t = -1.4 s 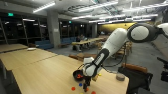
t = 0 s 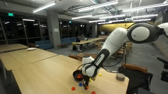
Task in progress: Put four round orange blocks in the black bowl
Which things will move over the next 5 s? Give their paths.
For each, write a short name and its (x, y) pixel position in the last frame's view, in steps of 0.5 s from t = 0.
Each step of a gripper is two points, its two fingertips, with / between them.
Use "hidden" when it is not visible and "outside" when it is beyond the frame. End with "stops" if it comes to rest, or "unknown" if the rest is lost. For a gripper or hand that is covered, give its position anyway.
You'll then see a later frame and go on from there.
round orange block: (87, 88) (85, 82) (84, 77) (82, 74) (81, 74) stops
gripper: (87, 86)/(86, 89) (86, 80)/(84, 83) (84, 74)/(83, 77) (83, 73)/(81, 75) (81, 73)/(80, 75) (81, 74)/(80, 77) (82, 71)/(80, 76) (87, 65)/(85, 70) (98, 63)/(96, 67) (105, 62)/(104, 65) (107, 62)/(105, 65)

